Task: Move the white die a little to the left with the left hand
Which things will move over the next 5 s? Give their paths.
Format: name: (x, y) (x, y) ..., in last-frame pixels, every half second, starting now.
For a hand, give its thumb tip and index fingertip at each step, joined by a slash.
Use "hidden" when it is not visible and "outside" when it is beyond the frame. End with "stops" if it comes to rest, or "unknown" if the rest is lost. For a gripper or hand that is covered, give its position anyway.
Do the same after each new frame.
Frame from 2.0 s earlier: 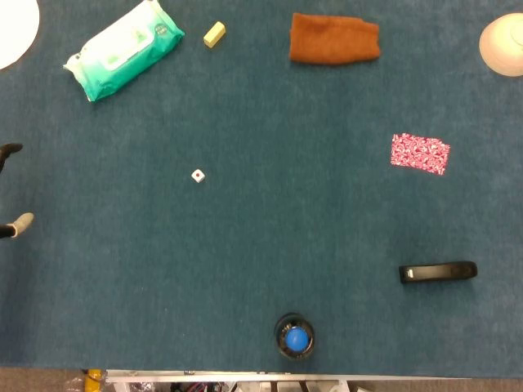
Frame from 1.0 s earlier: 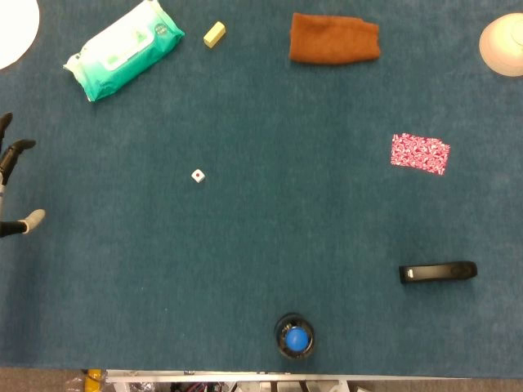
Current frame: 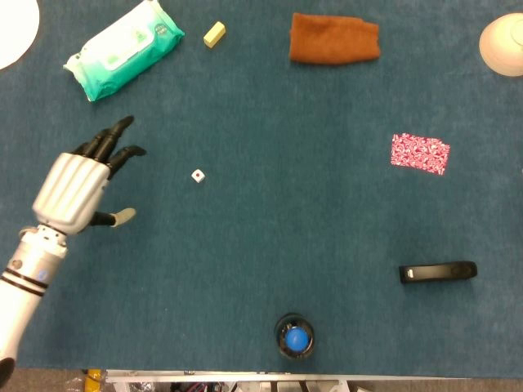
left robot hand: (133, 212)/(145, 153) (170, 215)/(185, 171) (195, 212)/(211, 177) (202, 202)/(216, 169) (197, 194)/(210, 162) (193, 191)/(206, 160) (195, 192)/(210, 163) (192, 189)/(209, 162) (187, 188)/(205, 163) stops

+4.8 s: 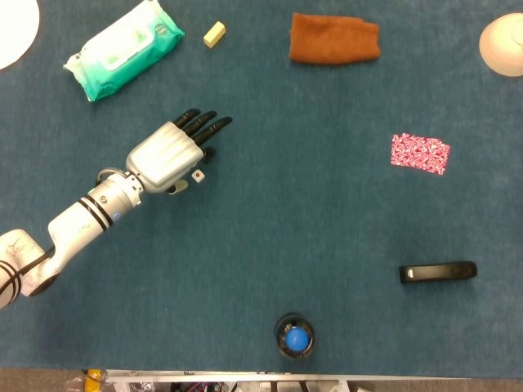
white die: (198, 176) (198, 176) (198, 176) (198, 176) (197, 176) (196, 174) (186, 158) (153, 131) (110, 131) (89, 138) (86, 131)
left robot hand: (186, 184)/(206, 162) (187, 185)/(205, 166) (194, 186)/(212, 168) (195, 183)/(209, 168) (195, 182)/(207, 169) (192, 179)/(203, 166) (183, 164)/(190, 151) (150, 137)/(154, 123) (109, 138)/(108, 123) (89, 146)/(86, 131) (85, 139)/(82, 121)

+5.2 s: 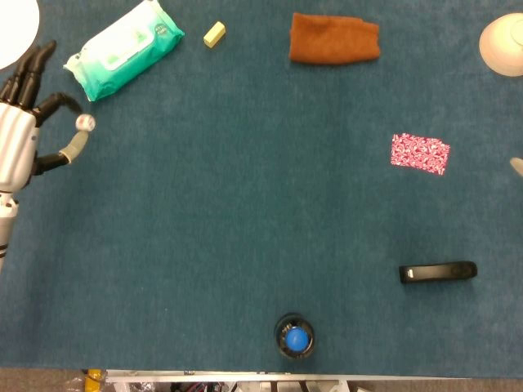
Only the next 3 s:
white die: (85, 123) (153, 169) (159, 187) stops
left robot hand: (84, 132)/(80, 111) (106, 155)/(104, 96) (100, 157)/(98, 105) (75, 152)/(72, 111) (15, 170)/(13, 130) outside outside
right robot hand: (512, 160)/(521, 106) (517, 163)/(521, 110) (521, 167)/(521, 114) outside outside outside outside

